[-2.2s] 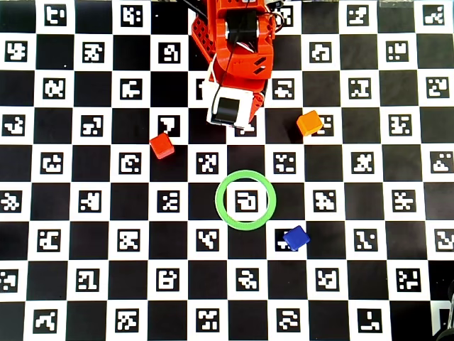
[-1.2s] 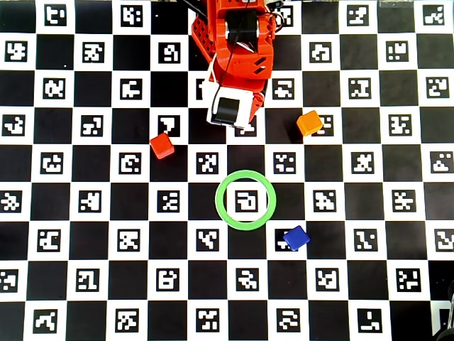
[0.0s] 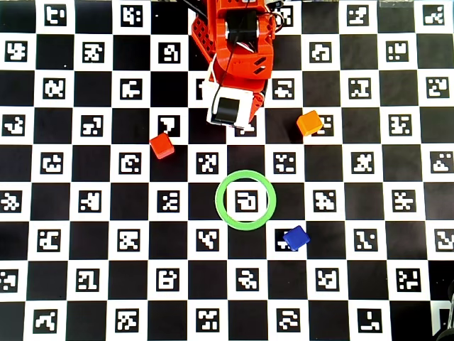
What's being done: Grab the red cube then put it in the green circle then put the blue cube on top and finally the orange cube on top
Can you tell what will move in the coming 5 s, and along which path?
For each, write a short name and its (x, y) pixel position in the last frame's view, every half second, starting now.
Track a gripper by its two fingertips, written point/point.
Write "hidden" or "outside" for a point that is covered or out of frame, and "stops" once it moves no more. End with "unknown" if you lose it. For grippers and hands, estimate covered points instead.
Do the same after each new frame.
red robot gripper: (245, 108)/(241, 105) (245, 108)/(241, 105) (245, 108)/(241, 105) (245, 108)/(241, 105) (243, 114)/(238, 109) (230, 134)/(230, 117) (187, 160)/(202, 126) (146, 162)/(172, 130) (139, 161)/(170, 134) (136, 161)/(169, 137) (137, 161)/(169, 138)

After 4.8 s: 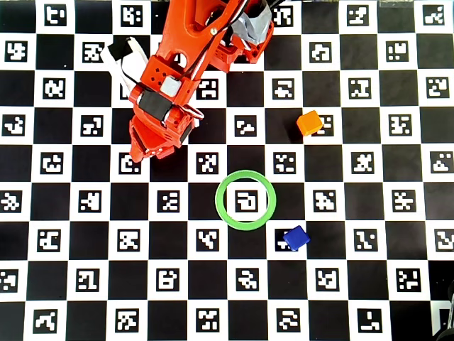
red robot gripper: (136, 161)/(169, 138) (138, 160)/(170, 139) (142, 158)/(170, 139) (155, 156)/(170, 139) (173, 168)/(184, 148) (192, 180)/(199, 158) (241, 198)/(241, 176) (254, 212)/(251, 189) (251, 213)/(249, 191) (249, 212)/(247, 190) (247, 211)/(246, 189)

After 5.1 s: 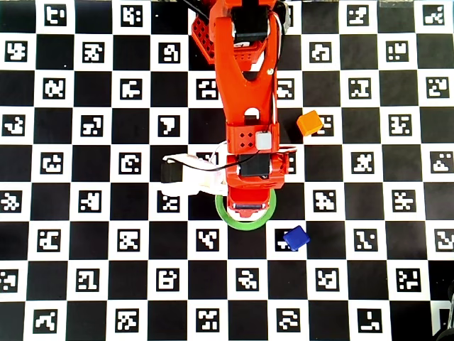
red robot gripper: (246, 211)/(246, 189) (247, 211)/(247, 189) (248, 210)/(248, 188) (246, 214)/(247, 188) (243, 223)/(246, 187) (240, 232)/(245, 187) (244, 242)/(247, 187) (266, 251)/(260, 191) (305, 258)/(288, 200) (324, 268)/(299, 217) (324, 271)/(297, 223)

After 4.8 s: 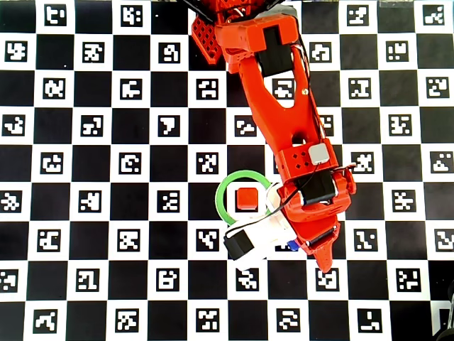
blue cube: (297, 238) (297, 238) (297, 238) (297, 238) (300, 235) (300, 220) hidden (255, 201) (250, 198) hidden hidden
red robot gripper: (326, 271)/(298, 222) (322, 270)/(296, 224) (321, 270)/(294, 225) (313, 259)/(294, 225) (306, 245)/(295, 226) (307, 232)/(296, 211) (284, 229)/(279, 206) (260, 215)/(258, 191) (253, 212)/(252, 188) (250, 210)/(250, 186) (250, 209)/(249, 185)

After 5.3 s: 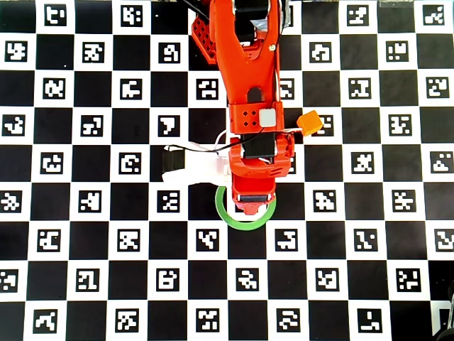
red robot gripper: (250, 209)/(249, 185) (252, 231)/(250, 183) (255, 222)/(255, 167) (286, 208)/(281, 147) (308, 185)/(295, 130) (330, 163)/(308, 114) (342, 151)/(314, 105) (337, 154)/(310, 109) (331, 150)/(308, 112) (324, 143)/(307, 114) (318, 137)/(306, 116)

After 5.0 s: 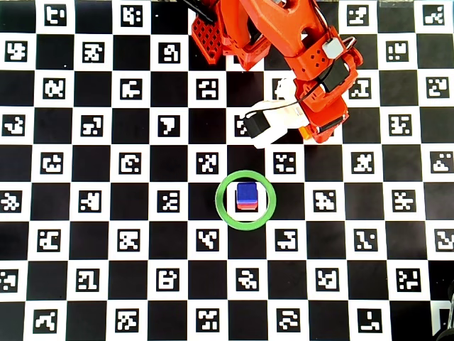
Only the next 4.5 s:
orange cube: (310, 126) (306, 129) (290, 153) hidden hidden hidden hidden hidden hidden (246, 191)
red robot gripper: (318, 137)/(306, 116) (314, 141)/(302, 119) (297, 165)/(288, 142) (278, 191)/(272, 167) (258, 215)/(255, 190) (253, 215)/(250, 189) (252, 213)/(250, 187) (251, 212)/(249, 185) (250, 215)/(248, 182) (262, 209)/(253, 151)

